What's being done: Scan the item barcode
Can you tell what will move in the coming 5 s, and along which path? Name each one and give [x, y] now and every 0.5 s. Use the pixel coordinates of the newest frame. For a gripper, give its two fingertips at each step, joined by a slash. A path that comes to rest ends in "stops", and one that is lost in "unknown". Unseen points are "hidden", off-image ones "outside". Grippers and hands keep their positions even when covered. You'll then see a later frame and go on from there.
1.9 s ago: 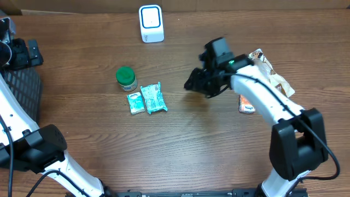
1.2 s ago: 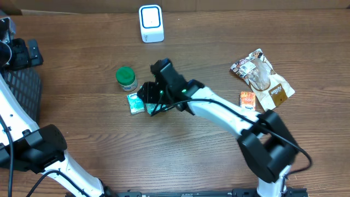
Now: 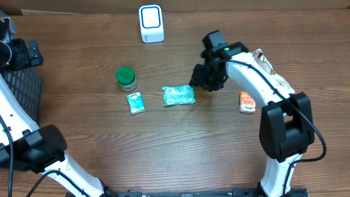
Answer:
large teal wipes packet: [179, 95] [179, 95] [178, 95] [177, 89] [177, 74] [182, 60] [176, 41] [163, 17] [154, 4] [153, 7] [157, 14]
robot's right gripper: [191, 85]/[201, 87] [190, 88]/[199, 89] [186, 94]/[191, 95] [183, 96]/[183, 96] [187, 74]/[187, 74] [197, 71]/[197, 71] outside outside [154, 4]/[154, 4] stops

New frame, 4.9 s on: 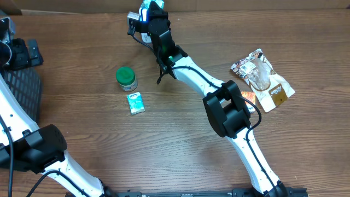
large teal wipes packet: [152, 10] [179, 28] [205, 47] [232, 66] [251, 80] [252, 90] stops
robot's right gripper: [155, 4]/[155, 4] outside [220, 17]/[220, 17] [242, 66]/[242, 66] [265, 79]/[265, 79] [258, 86]/[272, 91] [250, 69]/[273, 78] [208, 60]/[230, 65] [156, 79]/[178, 77] [139, 98]/[149, 97] [141, 101]/[149, 101]

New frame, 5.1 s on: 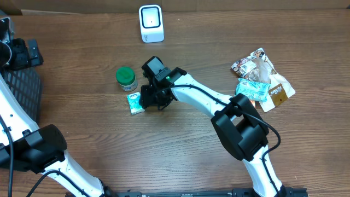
small teal tissue pack: [136, 103] [133, 105] [132, 105] [130, 104] [135, 98] [147, 79] [163, 75] [173, 89] [175, 97] stops
robot's right gripper: [142, 103]/[149, 103] [138, 107]/[143, 107] [135, 110]/[144, 111] [134, 109]/[139, 110] [145, 113]/[145, 113] [158, 81]/[158, 81] [174, 75]/[174, 75] [177, 94]/[177, 94] [187, 97]/[196, 99] [178, 99]/[186, 101] [179, 102]/[183, 103]

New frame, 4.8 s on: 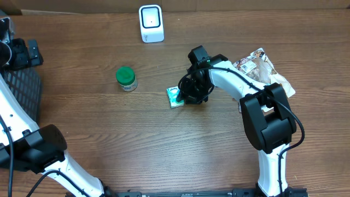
small teal tissue pack: [175, 97] [179, 100] [176, 89] [175, 80] [178, 74] [178, 78] [188, 70] [197, 14] hidden hidden hidden
robot's right gripper: [179, 100]/[186, 102] [182, 105]/[182, 105] [181, 95]/[181, 95] [179, 88]/[179, 88] [185, 82]/[185, 82] [184, 85]/[184, 85] [195, 81]/[195, 81] [210, 9]/[210, 9] outside [168, 7]/[168, 7] [159, 15]/[159, 15]

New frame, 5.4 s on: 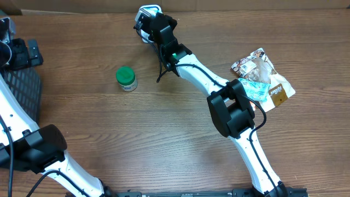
small teal tissue pack: hidden hidden [214, 20] [249, 48] [261, 63] [257, 70] stops
robot's left gripper: [9, 69]/[42, 60] [9, 69]/[42, 60] [9, 69]/[42, 60] [9, 69]/[42, 60] [9, 69]/[42, 60] [9, 69]/[42, 60] [9, 69]/[42, 60] [9, 69]/[42, 60] [9, 69]/[42, 60] [7, 63]/[40, 54] [34, 56]/[48, 43]
robot's right gripper: [160, 16]/[160, 16] [172, 9]/[172, 9] [227, 41]/[227, 41] [265, 63]/[266, 63] [268, 71]/[269, 71] [262, 76]/[267, 79] [264, 71]/[274, 77] [240, 53]/[253, 61] [221, 61]/[242, 67] [223, 62]/[245, 67] [223, 61]/[245, 66]

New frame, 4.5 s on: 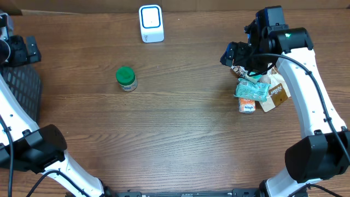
jar with green lid: [126, 79] [126, 79] [126, 79] [126, 79] [127, 79] [135, 82] [154, 90] [166, 93] [173, 95] [180, 94] [180, 94]
robot's left gripper: [7, 64]/[40, 55] [32, 57]/[50, 42] [80, 47]/[80, 46] [97, 63]/[97, 63] [110, 65]/[111, 65] [127, 70]/[127, 70] [142, 80]/[142, 80] [158, 93]/[158, 93] [163, 100]/[163, 100] [173, 102]/[173, 102] [148, 80]/[149, 80]
robot's right gripper: [223, 62]/[245, 67] [223, 61]/[245, 66] [223, 61]/[245, 66] [223, 61]/[245, 66] [223, 61]/[245, 66] [223, 61]/[245, 66] [223, 61]/[245, 66] [223, 62]/[246, 67] [223, 62]/[246, 67] [223, 62]/[245, 67] [214, 66]/[237, 67]

